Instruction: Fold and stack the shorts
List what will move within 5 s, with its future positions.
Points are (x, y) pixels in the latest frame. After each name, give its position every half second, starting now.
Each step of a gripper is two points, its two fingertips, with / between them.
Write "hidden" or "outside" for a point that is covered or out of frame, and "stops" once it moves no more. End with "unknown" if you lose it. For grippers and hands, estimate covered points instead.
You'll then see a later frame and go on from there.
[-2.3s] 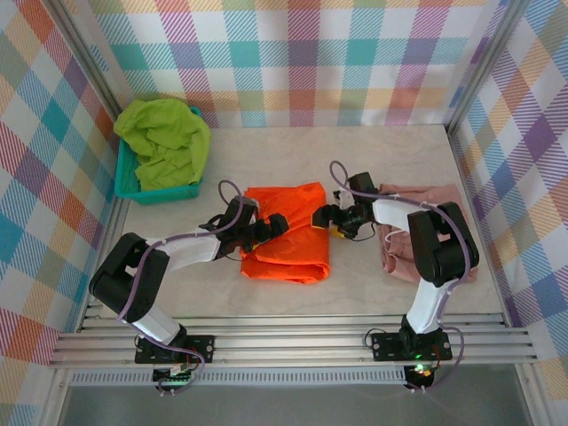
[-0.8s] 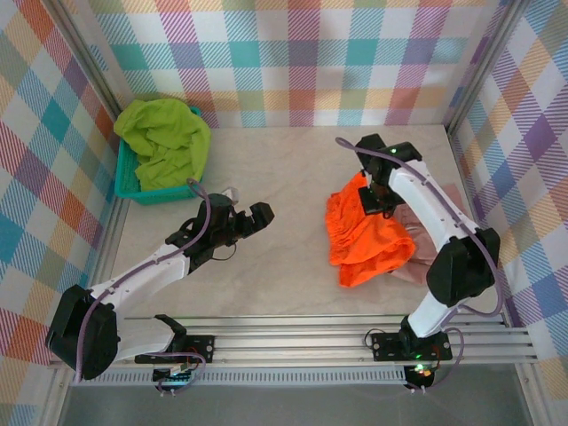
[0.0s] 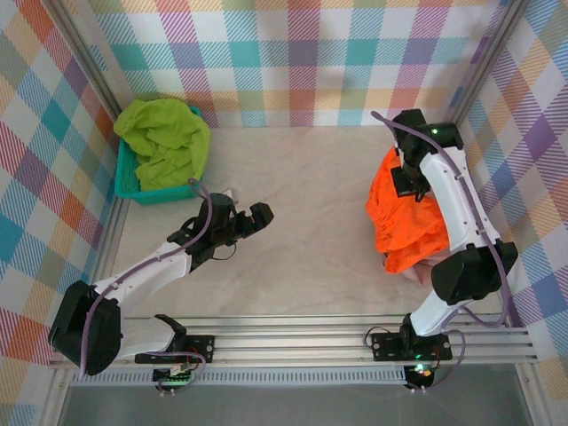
orange shorts: (410, 216) (417, 217) (421, 222) stops
robot's left gripper: (246, 226)/(269, 213) (246, 226)/(268, 213) (242, 223)/(265, 209) (224, 217)/(247, 204) (220, 223)/(244, 209) (213, 222)/(239, 208) (208, 220)/(234, 206) (156, 186)/(184, 163) (141, 159)/(166, 139) (136, 160)/(152, 139) (157, 169)/(169, 152)
robot's right gripper: (416, 191)/(417, 190) (437, 197)/(438, 196) (450, 206)/(475, 203) (393, 182)/(419, 196) (367, 241)/(380, 265) (375, 204)/(386, 224) (366, 176)/(378, 197) (360, 165)/(375, 182) (340, 194)/(363, 196) (325, 223)/(348, 223) (321, 226)/(344, 226)

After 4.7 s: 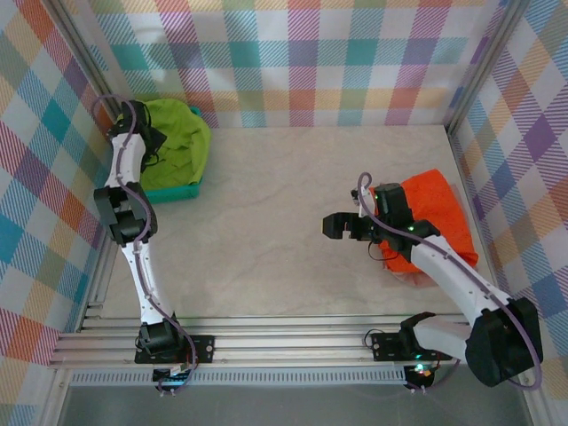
lime green shorts: (166, 143) (166, 143) (169, 141) (177, 108) (279, 135) (285, 184) (290, 219) (290, 219) (291, 216) (285, 213) (269, 214)
robot's left gripper: (143, 164)/(157, 143) (164, 167)/(171, 157) (167, 150)/(167, 149) (158, 49)/(158, 49) (254, 72)/(255, 71) (243, 168)/(269, 161) (202, 256)/(221, 240) (218, 274)/(227, 263) (223, 268)/(223, 268) (198, 216)/(198, 216) (185, 232)/(185, 232)
robot's right gripper: (323, 226)/(346, 226) (320, 226)/(344, 227) (320, 225)/(343, 225) (326, 218)/(350, 217) (341, 213)/(368, 210) (339, 222)/(367, 221) (335, 226)/(361, 231) (333, 226)/(359, 232) (334, 226)/(359, 232) (338, 227)/(363, 236) (342, 243)/(355, 254)

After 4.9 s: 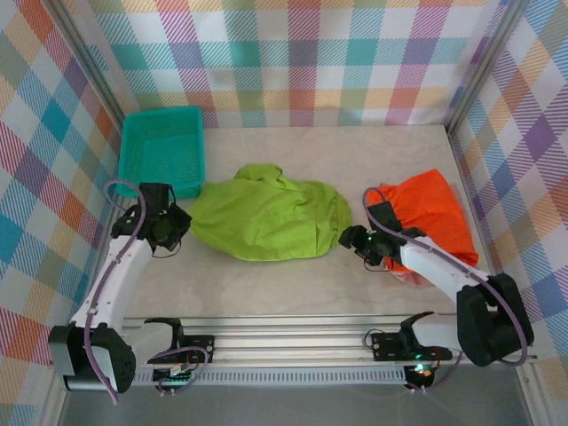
lime green shorts: (270, 214) (267, 214) (266, 212) (269, 209) (264, 212) (251, 200) (234, 191) (245, 199) (282, 209) stops
robot's left gripper: (183, 226)/(183, 226) (184, 232)/(184, 232) (185, 234)/(185, 234) (161, 199)/(162, 199) (171, 224)/(171, 224) (119, 143)/(119, 143) (40, 81)/(40, 81) (148, 83)/(148, 83) (230, 106)/(242, 97) (182, 174)/(206, 151) (196, 260)/(211, 245)
robot's right gripper: (342, 242)/(357, 252) (338, 229)/(349, 239) (340, 228)/(341, 229) (351, 198)/(352, 198) (336, 220)/(337, 221) (346, 156)/(347, 156) (358, 149)/(358, 149) (351, 170)/(352, 171) (342, 156)/(356, 168) (306, 184)/(328, 193) (312, 233)/(339, 230)

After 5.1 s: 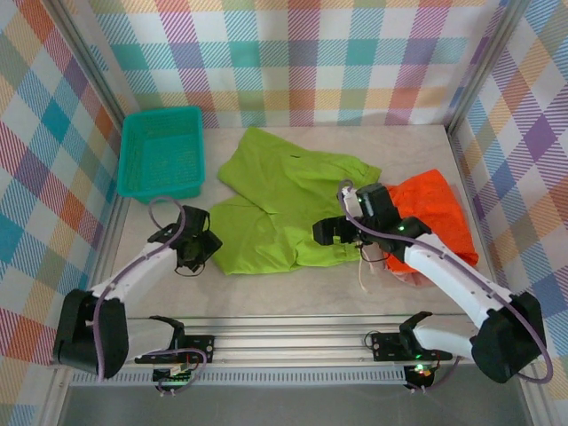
lime green shorts: (285, 207) (279, 204) (273, 202) (270, 201) (270, 201) (270, 201) (274, 200) (278, 199) stops
robot's left gripper: (201, 258)/(214, 245) (214, 238)/(215, 238) (194, 194)/(211, 187) (144, 231)/(163, 202) (132, 253)/(142, 221) (133, 255)/(143, 222) (137, 250)/(147, 217) (167, 236)/(176, 208) (217, 238)/(229, 218) (224, 236)/(236, 224) (231, 232)/(239, 225)
robot's right gripper: (315, 231)/(341, 225) (314, 232)/(340, 220) (300, 249)/(321, 227) (231, 257)/(247, 229) (187, 251)/(202, 232) (192, 255)/(199, 247) (198, 237)/(198, 237) (242, 205)/(243, 206) (261, 202)/(261, 203) stops

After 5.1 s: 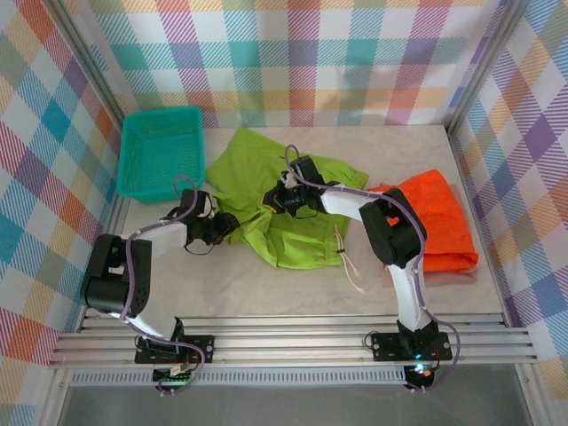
lime green shorts: (282, 198) (282, 198) (282, 198) (282, 198) (277, 200) (263, 212) (253, 226) (266, 210) (274, 205) stops
robot's left gripper: (233, 232)/(239, 226) (233, 223)/(235, 221) (226, 239)/(233, 233) (229, 237)/(236, 232) (234, 234)/(235, 234) (184, 224)/(184, 224) (185, 242)/(185, 242) (196, 250)/(198, 248) (193, 253)/(200, 246) (206, 248)/(222, 234) (207, 257)/(221, 246)
robot's right gripper: (261, 205)/(262, 205) (263, 206)/(263, 207) (263, 207)/(263, 208) (263, 208)/(263, 208) (263, 208)/(264, 210) (263, 207)/(275, 216) (288, 209)/(302, 218) (308, 182)/(321, 190) (314, 174)/(328, 182) (323, 179)/(338, 187) (319, 251)/(336, 258)

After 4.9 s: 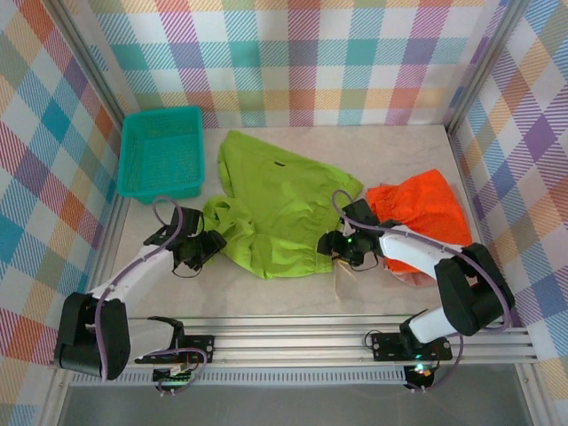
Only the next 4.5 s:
lime green shorts: (276, 206) (276, 206) (276, 206) (273, 205) (268, 204) (266, 206) (269, 220) stops
robot's left gripper: (207, 257)/(222, 245) (208, 259)/(221, 248) (210, 256)/(222, 247) (211, 253)/(211, 252) (189, 222)/(189, 222) (172, 200)/(172, 200) (188, 239)/(188, 239) stops
robot's right gripper: (321, 250)/(338, 257) (314, 253)/(329, 258) (318, 259)/(320, 260) (320, 258)/(321, 258) (342, 233)/(342, 233) (362, 206)/(362, 206) (342, 210)/(355, 217) (353, 254)/(363, 263) (339, 265)/(349, 275) (341, 267)/(344, 270)

